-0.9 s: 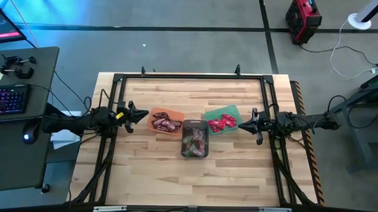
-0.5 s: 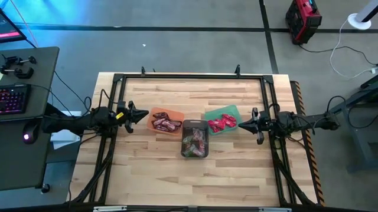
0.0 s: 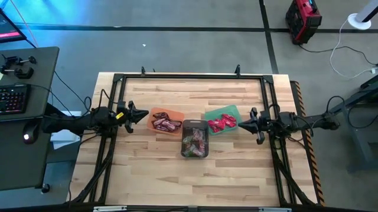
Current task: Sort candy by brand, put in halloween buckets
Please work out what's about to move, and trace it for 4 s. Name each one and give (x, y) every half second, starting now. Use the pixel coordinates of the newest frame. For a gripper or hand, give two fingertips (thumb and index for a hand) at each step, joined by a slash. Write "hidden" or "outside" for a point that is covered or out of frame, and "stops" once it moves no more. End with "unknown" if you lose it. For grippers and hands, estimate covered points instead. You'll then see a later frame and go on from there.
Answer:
human hand: outside outside outside outside outside outside (10, 144)/(21, 133) (16, 134)/(27, 123) (17, 137)/(25, 123)
robot's left gripper: (149, 112)/(149, 113) (149, 112)/(149, 113) (148, 115)/(148, 116) (149, 121)/(149, 121) stops

